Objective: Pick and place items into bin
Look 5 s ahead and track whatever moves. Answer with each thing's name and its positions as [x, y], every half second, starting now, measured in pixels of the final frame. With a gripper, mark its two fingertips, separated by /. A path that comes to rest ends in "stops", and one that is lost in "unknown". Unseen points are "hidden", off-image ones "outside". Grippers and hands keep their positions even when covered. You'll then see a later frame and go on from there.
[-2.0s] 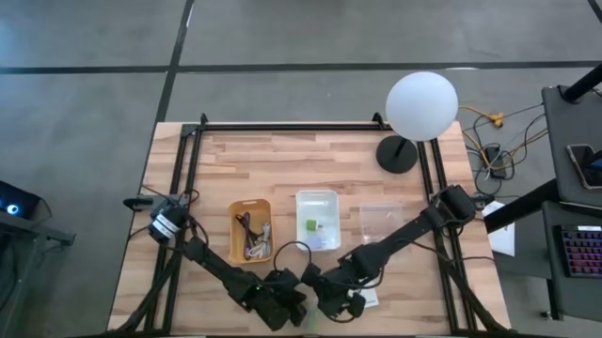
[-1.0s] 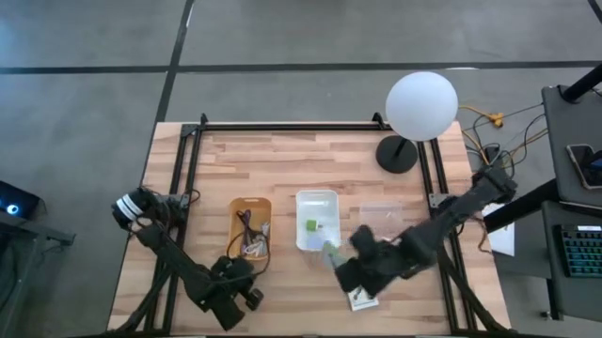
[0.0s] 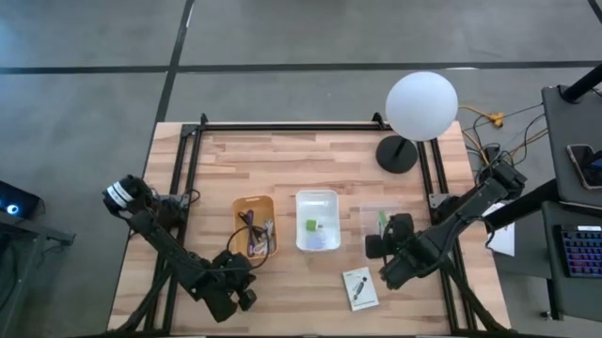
white product box: [383, 226] [380, 230] [377, 234] stops
white product box: [360, 289] [360, 289] [360, 289] [360, 289] [360, 289] [360, 289] [349, 292] [323, 301] [301, 307] stops
robot's left gripper: [255, 280]/[255, 280] [256, 286]/[256, 286] [255, 284]/[255, 284] [255, 284]/[255, 284] [257, 287]/[257, 287] [259, 290]/[259, 290] [261, 292]/[261, 292] [261, 292]/[261, 292] [268, 295]/[268, 295] [291, 321]/[291, 321] [288, 312]/[288, 312]
robot's right gripper: [386, 240]/[388, 240] [381, 238]/[383, 238] [374, 240]/[376, 240] [391, 235]/[402, 235] [379, 287]/[388, 281] [384, 293]/[384, 293] [372, 285]/[372, 285] [339, 273]/[339, 273] [333, 298]/[333, 298] [328, 300]/[328, 300] [326, 302]/[326, 302]

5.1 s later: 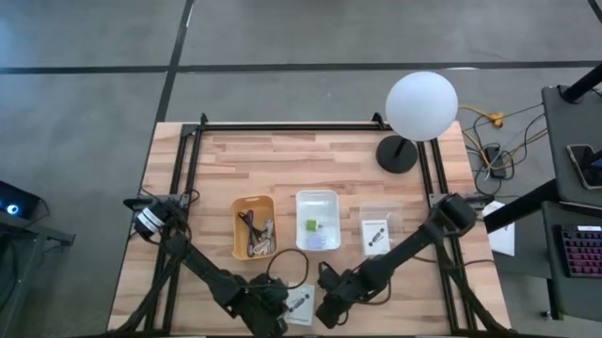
white product box: [299, 304] [298, 303] [296, 300] [296, 300] [296, 300] [296, 302] [296, 304] [289, 307] [285, 305] stops
robot's left gripper: [287, 310]/[287, 310] [288, 302]/[288, 302] [281, 300]/[281, 300] [277, 296]/[277, 296] [284, 295]/[284, 295] [283, 295]/[283, 295] [283, 299]/[283, 299] [278, 300]/[278, 300] [282, 302]/[282, 302] stops
robot's right gripper: [326, 306]/[326, 306] [315, 307]/[315, 307] [312, 301]/[312, 301] [310, 301]/[310, 300] [310, 300]/[311, 300] [312, 300]/[312, 300] [311, 301]/[311, 301] [297, 302]/[297, 302] [286, 289]/[286, 289] [298, 299]/[299, 296] [296, 299]/[301, 288]

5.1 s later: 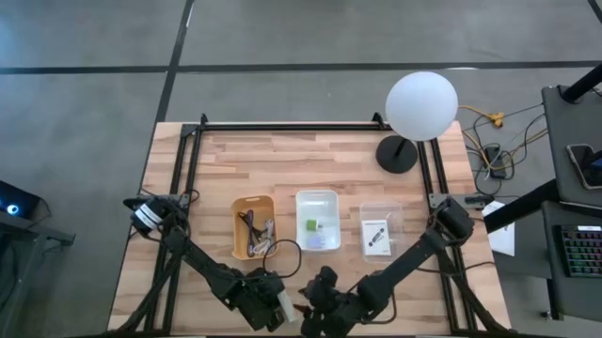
white product box: [284, 305] [289, 302] [293, 302] [298, 301] [302, 300] [306, 296] [311, 290] [317, 283] [323, 281] [329, 281] [339, 272]
robot's left gripper: [283, 302]/[283, 302] [289, 297]/[289, 297] [290, 299]/[290, 299] [295, 306]/[295, 306] [298, 309]/[298, 309] [300, 305]/[300, 305] [307, 298]/[307, 298] [312, 291]/[312, 291] [315, 292]/[315, 292] [311, 298]/[311, 298] [298, 296]/[298, 296]
robot's right gripper: [293, 302]/[298, 291] [301, 315]/[305, 303] [301, 314]/[305, 303] [301, 314]/[306, 303] [315, 315]/[319, 304] [321, 325]/[326, 306] [312, 317]/[318, 299] [313, 306]/[321, 290] [321, 291]/[330, 279] [327, 286]/[328, 285] [362, 289]/[364, 288]

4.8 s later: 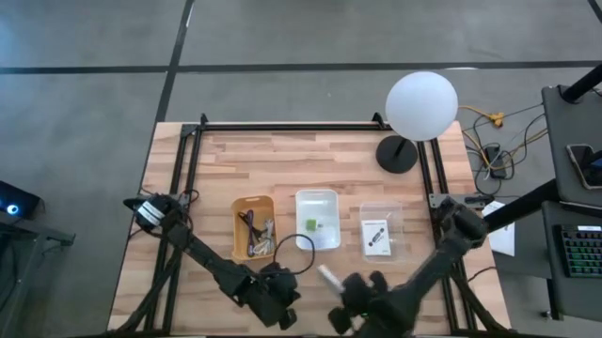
white product box: [332, 281] [350, 260] [367, 239] [374, 227] [376, 232] [378, 237] [380, 241] stops
robot's left gripper: [301, 297]/[301, 297] [299, 287]/[299, 287] [290, 268]/[290, 268] [288, 260]/[288, 260] [288, 260]/[288, 260] [288, 260]/[288, 260] [302, 257]/[302, 257] [319, 237]/[319, 237] [258, 201]/[258, 201] [245, 214]/[245, 214] [243, 196]/[243, 196]
robot's right gripper: [340, 295]/[341, 294] [378, 267]/[380, 267] [392, 243]/[393, 243] [374, 240]/[376, 240] [372, 248]/[375, 248] [384, 250]/[395, 246] [358, 262]/[363, 255] [363, 238]/[364, 234] [388, 206]/[389, 203] [390, 212]/[387, 208] [382, 201]/[380, 197]

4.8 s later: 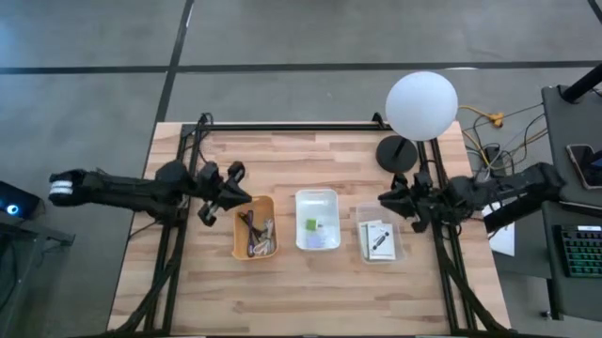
robot's left gripper: [251, 200]/[251, 200] [235, 198]/[235, 198] [234, 203]/[234, 203] [231, 204]/[231, 204] [224, 202]/[224, 202] [222, 206]/[222, 206] [225, 208]/[225, 208] [230, 212]/[230, 212] stops

